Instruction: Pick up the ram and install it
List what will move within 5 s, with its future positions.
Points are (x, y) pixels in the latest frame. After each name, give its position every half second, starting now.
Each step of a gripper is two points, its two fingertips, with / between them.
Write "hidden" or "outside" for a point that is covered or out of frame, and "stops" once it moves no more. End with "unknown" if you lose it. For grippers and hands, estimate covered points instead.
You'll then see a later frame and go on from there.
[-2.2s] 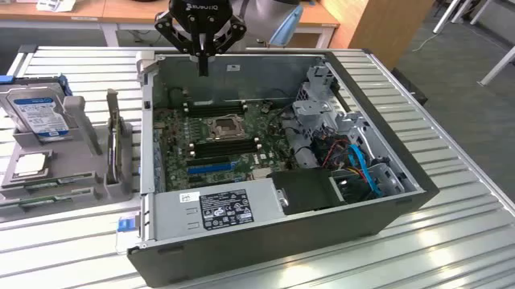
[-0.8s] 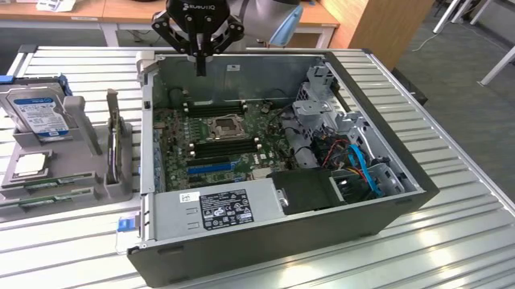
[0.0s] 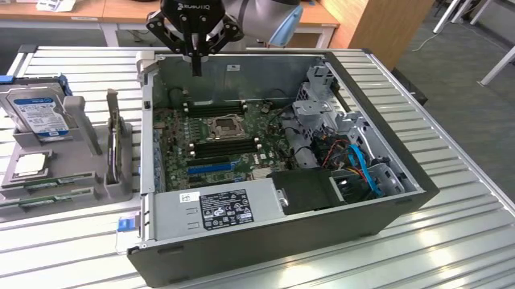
black two-finger gripper: (195, 75)/(200, 75) (191, 76)/(196, 76) (188, 76)/(192, 76) (183, 76)/(189, 76) (179, 76)/(185, 76) (176, 76)/(182, 76) (173, 76)/(179, 76) (170, 76)/(176, 76) (167, 76)/(172, 76) (164, 76)/(169, 76) (161, 77)/(166, 77)

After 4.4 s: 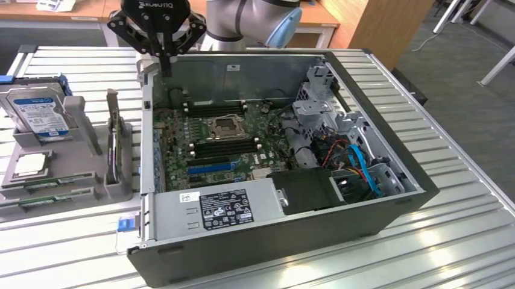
black two-finger gripper: (164, 76)/(170, 76) (161, 77)/(167, 77) (158, 77)/(164, 77) (155, 77)/(161, 77) (152, 77)/(158, 77) (149, 77)/(155, 77) (146, 77)/(152, 77) (143, 77)/(149, 77) (140, 77)/(146, 77) (137, 77)/(143, 77) (134, 77)/(140, 77)

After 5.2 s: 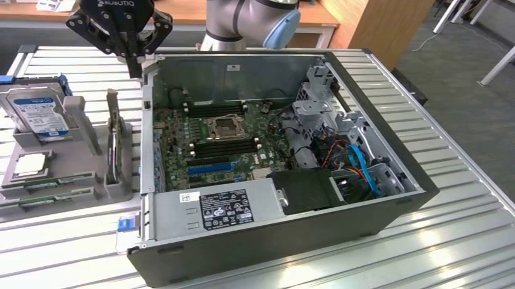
black two-finger gripper: (133, 77)/(139, 77) (130, 77)/(137, 77) (127, 77)/(133, 77) (123, 77)/(130, 77) (120, 77)/(126, 77) (116, 77)/(123, 77) (113, 77)/(119, 77) (109, 77)/(116, 77) (105, 77)/(112, 77) (101, 77)/(108, 77) (97, 77)/(104, 77)

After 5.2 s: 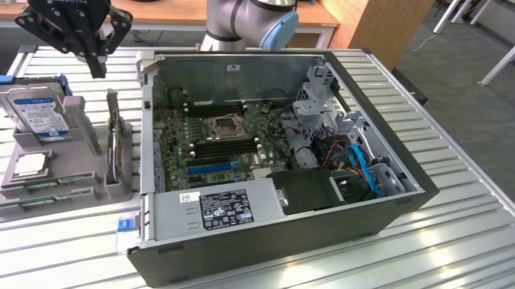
black two-finger gripper: (96, 77)/(102, 77) (92, 77)/(99, 77) (89, 77)/(96, 77) (86, 77)/(93, 77) (81, 77)/(88, 77) (77, 77)/(85, 77) (73, 77)/(80, 77) (68, 77)/(75, 77) (63, 77)/(70, 77) (58, 77)/(66, 77) (53, 77)/(60, 77)

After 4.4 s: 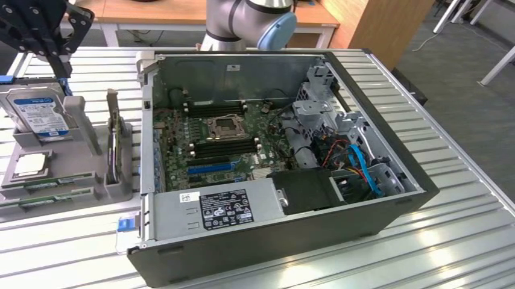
black two-finger gripper: (60, 77)/(67, 77) (54, 77)/(61, 77) (48, 78)/(56, 78) (43, 78)/(50, 78) (38, 78)/(45, 78) (33, 78)/(40, 78) (26, 78)/(33, 78) (21, 78)/(28, 78) (16, 78)/(23, 78) (10, 78)/(18, 78) (5, 78)/(13, 78)

